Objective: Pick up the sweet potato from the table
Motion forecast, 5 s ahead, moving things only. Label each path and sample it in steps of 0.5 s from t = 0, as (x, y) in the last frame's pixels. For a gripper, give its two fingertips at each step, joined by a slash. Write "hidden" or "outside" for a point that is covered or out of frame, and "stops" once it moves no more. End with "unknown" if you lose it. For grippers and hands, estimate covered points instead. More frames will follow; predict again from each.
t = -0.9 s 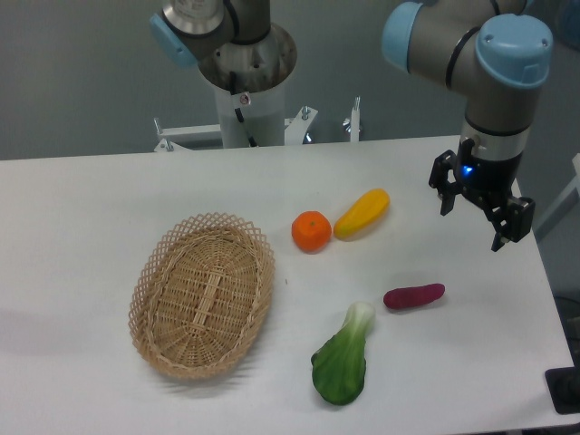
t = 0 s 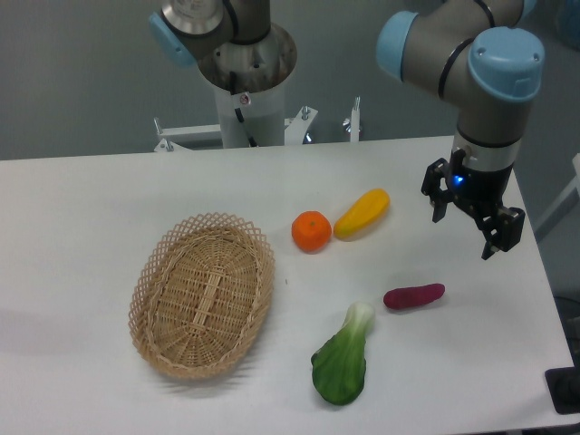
purple sweet potato: (414, 296) (414, 296) (414, 296) (414, 296) (414, 296) (415, 293) (423, 293) (408, 286) (390, 282) (377, 282) (366, 283)
gripper: (486, 254)/(440, 220) (460, 284)/(415, 250) (446, 310)/(411, 273) (426, 311)/(396, 274) (415, 311)/(387, 274) (402, 303)/(395, 294) (414, 302)/(408, 295) (405, 308)/(397, 302) (373, 292)/(363, 286) (361, 298)/(350, 292) (359, 300)/(349, 294)

